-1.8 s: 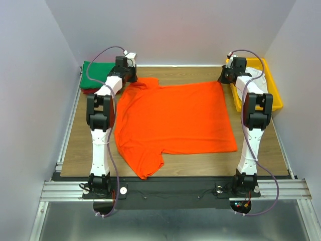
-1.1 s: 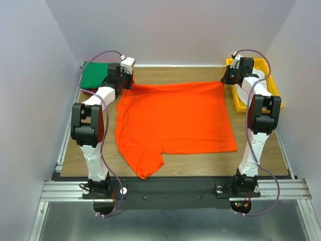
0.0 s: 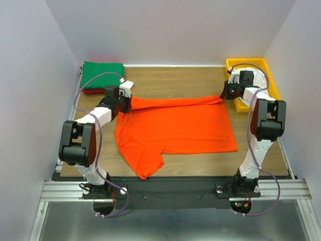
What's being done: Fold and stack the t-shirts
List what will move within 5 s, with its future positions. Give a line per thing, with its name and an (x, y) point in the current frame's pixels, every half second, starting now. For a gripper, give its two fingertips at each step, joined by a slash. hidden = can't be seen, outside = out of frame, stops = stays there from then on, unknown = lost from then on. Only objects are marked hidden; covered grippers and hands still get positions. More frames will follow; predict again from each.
robot's left gripper: (131, 106)/(131, 106) (131, 111)/(131, 111) (131, 103)/(131, 103) (130, 110)/(130, 110) (130, 106)/(134, 108) (130, 105)/(136, 108) (126, 109)/(131, 111) (128, 109)/(131, 110) (129, 109)/(130, 110) (129, 110)/(129, 110) (128, 113)/(128, 113)
robot's right gripper: (221, 96)/(221, 96) (222, 101)/(222, 101) (223, 98)/(223, 98) (224, 100)/(224, 100) (219, 99)/(226, 97) (197, 92)/(203, 90) (164, 99)/(168, 96) (154, 102)/(158, 100) (149, 105)/(152, 103) (151, 107)/(151, 107) (153, 112)/(153, 112)

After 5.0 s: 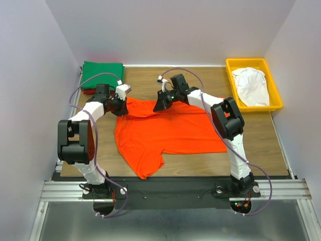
orange t-shirt: (170, 131) (170, 131) (170, 132) (170, 132) (170, 132) (170, 132) (170, 132) (170, 127) stops
robot's left gripper: (128, 112)/(128, 112) (124, 121)/(127, 125) (133, 108)/(136, 111) (133, 120)/(135, 121) (129, 121)/(131, 124) (135, 97)/(139, 99) (128, 104)/(133, 106) (125, 96)/(130, 97) (125, 90)/(132, 94) (127, 127)/(130, 134) (134, 145)/(135, 154)
robot's right gripper: (153, 111)/(153, 111) (156, 130)/(157, 129) (175, 104)/(178, 103) (191, 105)/(194, 103) (197, 111)/(200, 109) (204, 107)/(207, 105) (208, 105)/(212, 104) (208, 100)/(216, 98) (209, 97)/(218, 92) (222, 135)/(227, 127) (230, 150)/(233, 142)

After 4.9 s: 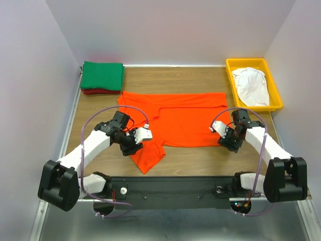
orange t-shirt: (171, 124) (171, 124) (171, 122) (171, 121) (172, 117) (172, 113) (172, 113) (172, 113) (173, 114) (173, 118) (174, 119)
robot's left gripper: (133, 145)/(135, 153) (136, 149)/(137, 158) (136, 155)/(136, 155) (132, 147)/(132, 147) (129, 123)/(129, 123) (130, 113)/(130, 113) (117, 111)/(121, 116) (118, 127)/(123, 133) (121, 132)/(121, 132) (117, 134)/(118, 134) (120, 119)/(124, 124)
robot's right gripper: (230, 150)/(233, 142) (232, 148)/(233, 144) (233, 144)/(233, 144) (236, 136)/(236, 136) (234, 120)/(234, 120) (229, 111)/(229, 111) (231, 113)/(235, 108) (227, 125)/(232, 122) (229, 124)/(229, 124) (232, 128)/(232, 128) (231, 117)/(236, 114)

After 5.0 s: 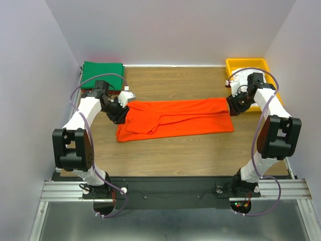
robot's left gripper: (122, 118)/(125, 123) (134, 117)/(137, 121) (136, 119)/(137, 120) (137, 118)/(137, 118) (139, 110)/(139, 110) (138, 109)/(139, 111) (130, 112)/(134, 116) (129, 119)/(133, 121) (128, 120)/(133, 122) (129, 123)/(133, 124) (132, 116)/(132, 116)
robot's right gripper: (231, 115)/(235, 112) (226, 114)/(230, 110) (223, 115)/(227, 111) (225, 116)/(229, 112) (226, 117)/(230, 114) (226, 117)/(230, 114) (209, 107)/(213, 104) (171, 117)/(176, 115) (153, 125)/(159, 125) (149, 131)/(154, 131) (152, 130)/(152, 130)

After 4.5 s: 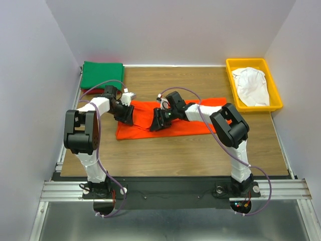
robot's left gripper: (129, 123)/(133, 124) (132, 116)/(132, 116) (131, 112)/(135, 114) (126, 111)/(130, 113) (124, 118)/(127, 119) (123, 125)/(126, 126) (124, 128)/(125, 128) (123, 132)/(123, 132) stops
robot's right gripper: (149, 131)/(154, 131) (152, 130)/(152, 130) (155, 120)/(155, 120) (149, 125)/(153, 116) (151, 135)/(151, 125) (150, 133)/(150, 123) (145, 131)/(146, 122) (144, 130)/(145, 122) (146, 130)/(146, 123) (147, 121)/(147, 121) (154, 113)/(154, 113)

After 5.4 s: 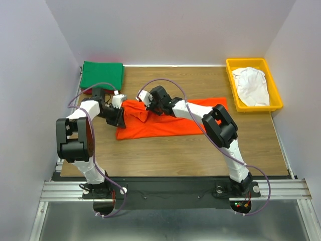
robot's left gripper: (124, 126)/(126, 127) (130, 115)/(133, 116) (143, 121)/(145, 122) (144, 112)/(147, 113) (132, 99)/(136, 99) (129, 108)/(132, 109) (134, 122)/(136, 123) (136, 107)/(140, 110) (141, 95)/(146, 98) (141, 98)/(145, 101) (144, 101)/(144, 101)
robot's right gripper: (154, 109)/(154, 109) (156, 109)/(156, 109) (157, 108)/(157, 108) (157, 109)/(159, 108) (165, 106)/(173, 100) (191, 112)/(197, 107) (200, 123)/(206, 119) stops

